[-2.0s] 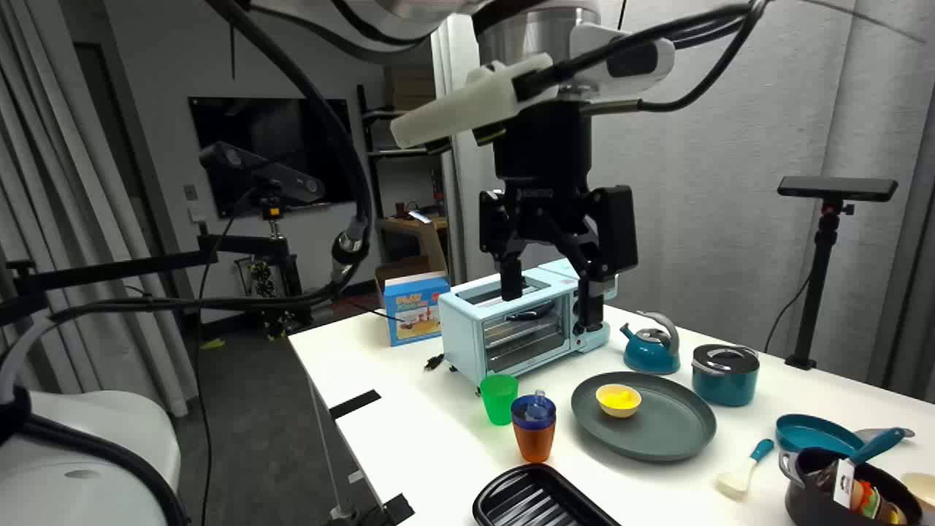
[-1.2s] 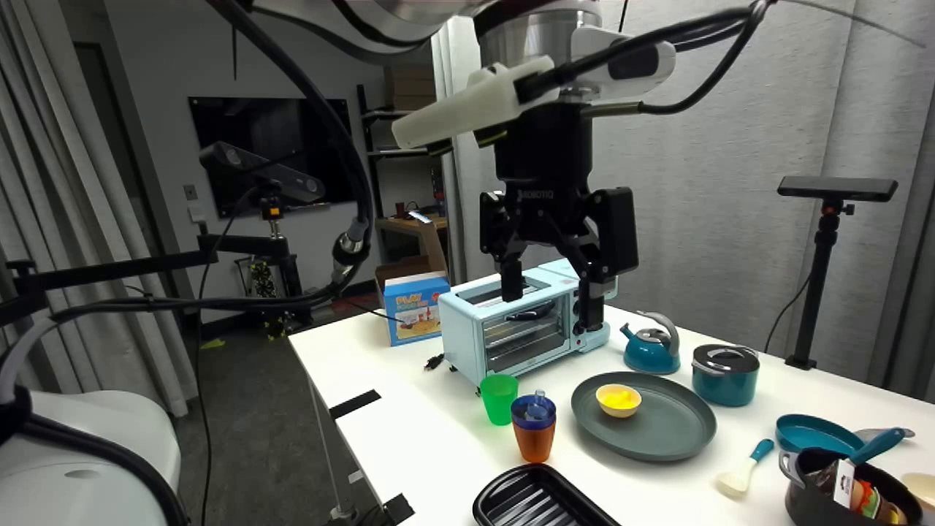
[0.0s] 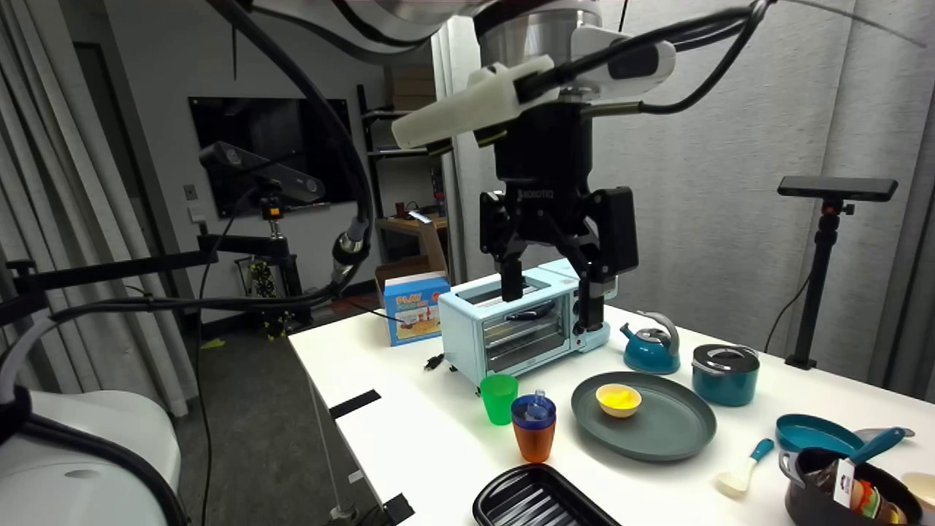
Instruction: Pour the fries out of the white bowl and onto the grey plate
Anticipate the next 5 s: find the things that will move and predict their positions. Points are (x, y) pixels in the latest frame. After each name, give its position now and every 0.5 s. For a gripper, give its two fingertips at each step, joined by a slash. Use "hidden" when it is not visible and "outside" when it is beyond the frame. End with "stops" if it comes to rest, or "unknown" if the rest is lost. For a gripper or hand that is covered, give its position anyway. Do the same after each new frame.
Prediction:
gripper: (592, 323)/(519, 301) (593, 329)/(520, 305) (609, 357)/(536, 330) (633, 368)/(562, 345) (629, 368)/(560, 347) (628, 374)/(560, 352) (630, 390)/(562, 371) (643, 388)/(579, 374) (644, 377)/(585, 365) (644, 379)/(586, 367) (651, 386)/(593, 374)

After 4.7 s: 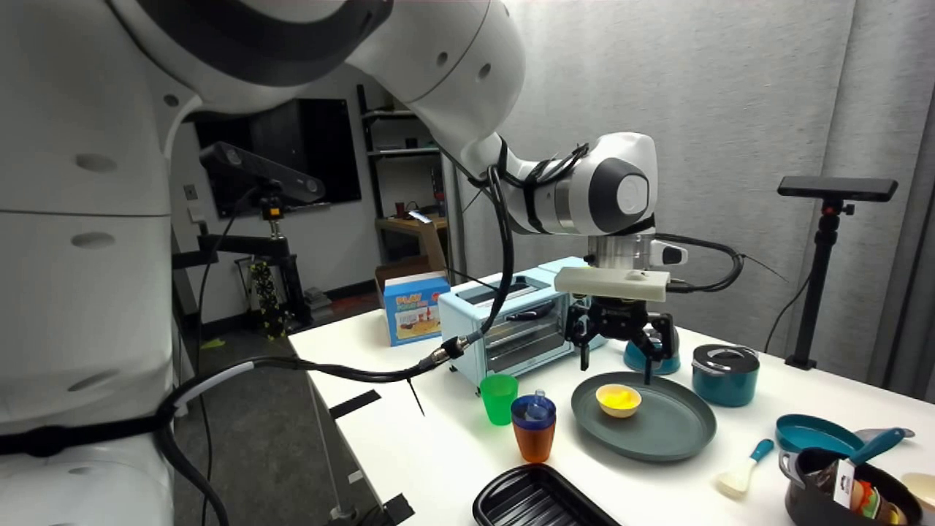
gripper: (647, 382)/(588, 370) (655, 391)/(597, 378) (664, 394)/(609, 381) (663, 388)/(611, 376) (661, 386)/(610, 375) (666, 392)/(615, 381) (673, 408)/(621, 395) (678, 407)/(628, 394) (678, 412)/(629, 398) (678, 415)/(631, 402) (663, 413)/(638, 406)

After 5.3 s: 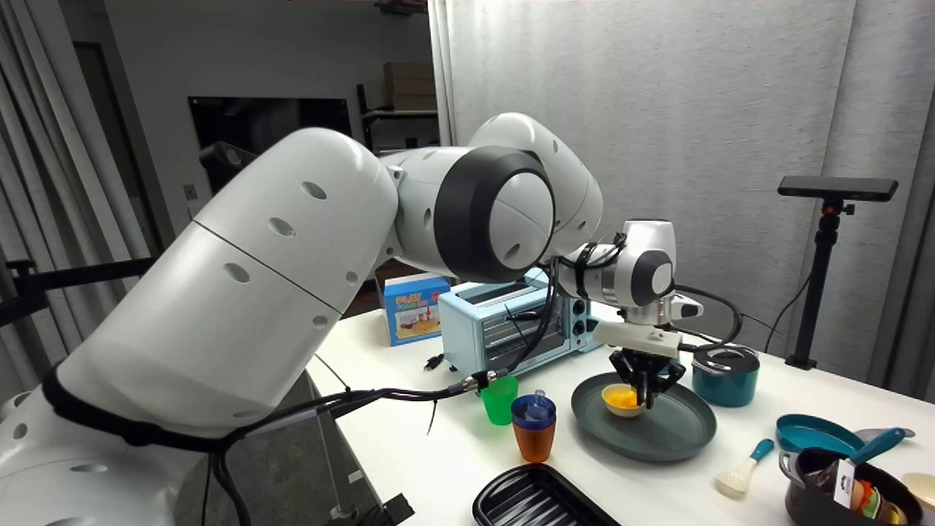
small white bowl: (624, 400) (625, 394) (632, 395) (645, 397) (658, 398) (677, 400) (685, 400) (684, 400) (654, 374) (664, 368) (693, 370)
yellow toy fry: (619, 397) (620, 392) (627, 392) (640, 394) (653, 396) (670, 398) (678, 399) (676, 399) (648, 372) (657, 367) (679, 377)
yellow toy fry: (624, 400) (625, 394) (632, 395) (644, 396) (657, 397) (675, 398) (683, 399) (681, 399) (653, 372) (662, 366) (687, 369)
yellow toy fry: (624, 394) (625, 389) (632, 389) (644, 391) (656, 393) (673, 394) (681, 394) (679, 394) (651, 369) (660, 363) (684, 370)
yellow toy fry: (630, 397) (630, 390) (637, 391) (649, 392) (661, 393) (678, 393) (685, 393) (684, 393) (656, 367) (665, 361) (691, 363)
yellow toy fry: (627, 402) (627, 394) (635, 395) (647, 396) (660, 397) (678, 397) (685, 397) (684, 397) (656, 372) (665, 366) (692, 367)
gripper: (652, 408)/(642, 405) (645, 397)/(644, 396) (652, 396)/(651, 396) (660, 397)/(659, 397) (678, 396)/(677, 396) (702, 392)/(700, 392) (705, 393)/(703, 393) (705, 393)/(703, 393) (674, 369)/(672, 369) (684, 360)/(683, 360) (713, 355)/(712, 356)

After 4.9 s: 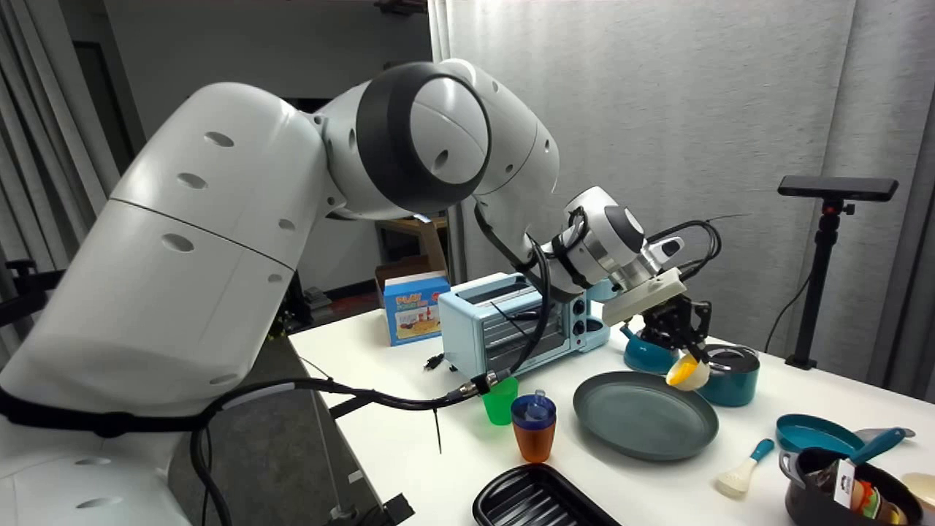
small white bowl: (688, 373) (706, 362) (725, 352) (729, 350) (736, 343) (738, 340) (740, 336) (745, 324) (739, 331) (730, 340) (692, 362)
yellow toy fry: (679, 373) (678, 389) (676, 406) (595, 406) stops
yellow toy fry: (684, 371) (697, 365) (710, 358) (653, 431) (612, 425) (593, 421) stops
yellow toy fry: (682, 368) (688, 375) (694, 381) (638, 399) (638, 399) (638, 399) (638, 399) (636, 399) (624, 401) (614, 402) (614, 402)
yellow toy fry: (687, 365) (701, 356) (716, 348) (685, 420) stops
yellow toy fry: (688, 370) (704, 358) (720, 346) (722, 346) (726, 345) (728, 343) (730, 339) (727, 333) (674, 364) (625, 393) (625, 393)
gripper: (705, 360)/(704, 360) (729, 342)/(728, 343) (734, 333)/(733, 335) (737, 330)/(736, 331) (740, 324)/(739, 325) (742, 318)/(741, 320) (741, 320)/(740, 321) (749, 301)/(748, 302) (752, 295)/(751, 296) (734, 322)/(733, 323) (702, 352)/(701, 352)

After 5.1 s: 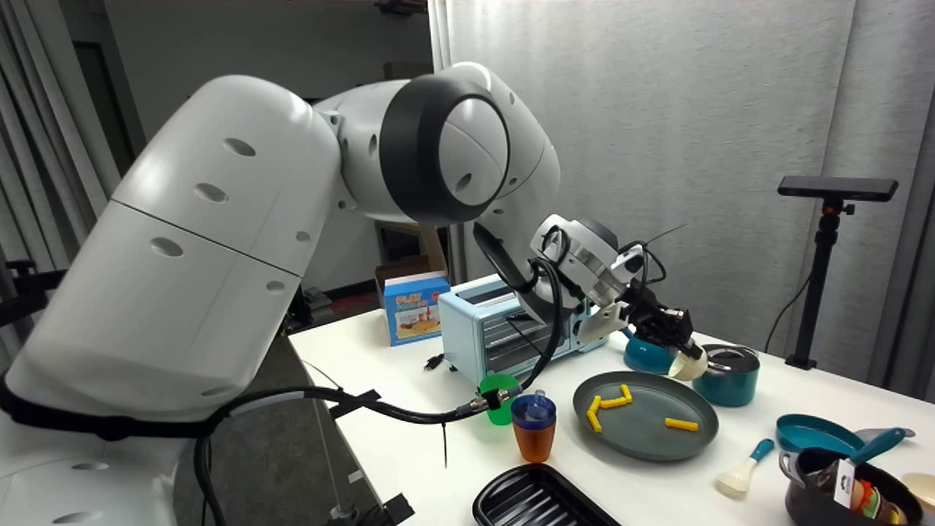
small white bowl: (688, 364) (660, 357) (633, 383) (640, 431) (660, 473) stops
gripper: (698, 354)/(697, 354) (671, 348)/(670, 347) (639, 380)/(638, 379) (644, 435)/(644, 433) (664, 486)/(664, 485) (666, 489)/(665, 486) (658, 506)/(653, 476) (659, 499)/(650, 454) (658, 436)/(640, 399) (641, 383)/(614, 356) (621, 357)/(588, 340)

